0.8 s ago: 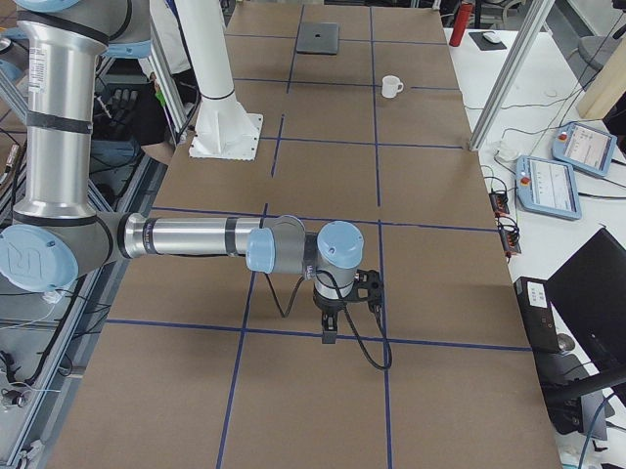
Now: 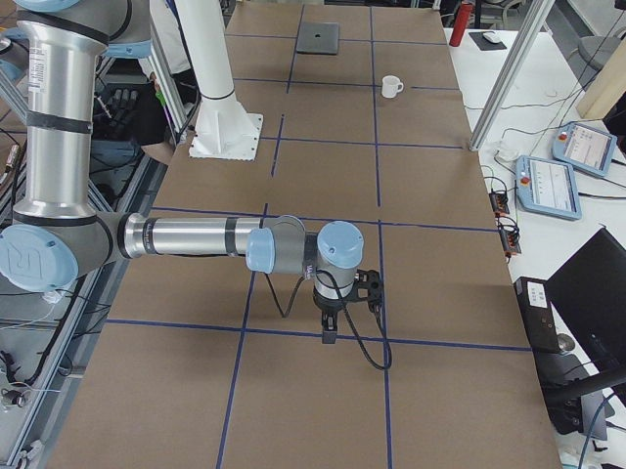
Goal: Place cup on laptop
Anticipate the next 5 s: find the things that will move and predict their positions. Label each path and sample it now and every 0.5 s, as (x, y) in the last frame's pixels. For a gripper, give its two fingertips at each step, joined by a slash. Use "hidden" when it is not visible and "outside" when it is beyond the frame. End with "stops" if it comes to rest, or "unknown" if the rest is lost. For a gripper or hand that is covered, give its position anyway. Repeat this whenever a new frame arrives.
white cup: (391, 87) (391, 87) (391, 87) (391, 87) (391, 87) (391, 87) (393, 82) (396, 77) (380, 57) (360, 33) (339, 8)
robot's left gripper: outside (367, 6)/(362, 14) (387, 42)/(385, 50) (400, 63)/(401, 72) (402, 79)/(404, 89) (398, 87)/(399, 96) (397, 91)/(398, 96) (402, 85)/(402, 87) (401, 58)/(401, 60) (377, 27)/(377, 29) (349, 14)/(348, 16)

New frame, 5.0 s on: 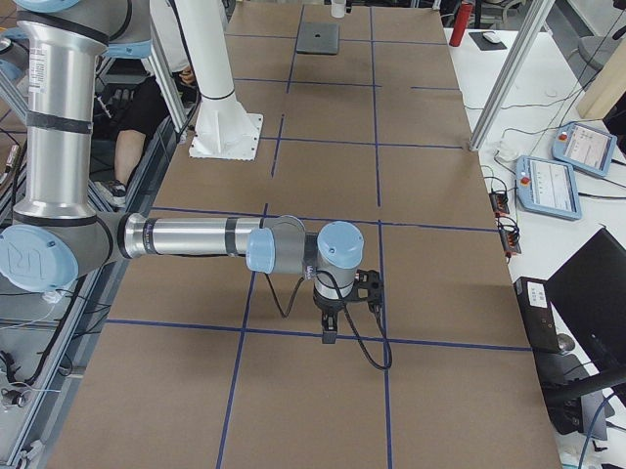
white cup: (338, 8) (331, 14) (325, 19) (323, 22) (321, 26) stops
robot's left gripper: (348, 14)/(348, 16) (337, 19)/(336, 21) (333, 25)/(333, 27) (330, 30)/(330, 32) (328, 33)/(327, 35) (328, 29)/(327, 36) (330, 24)/(328, 31) (332, 1)/(328, 9) outside stops

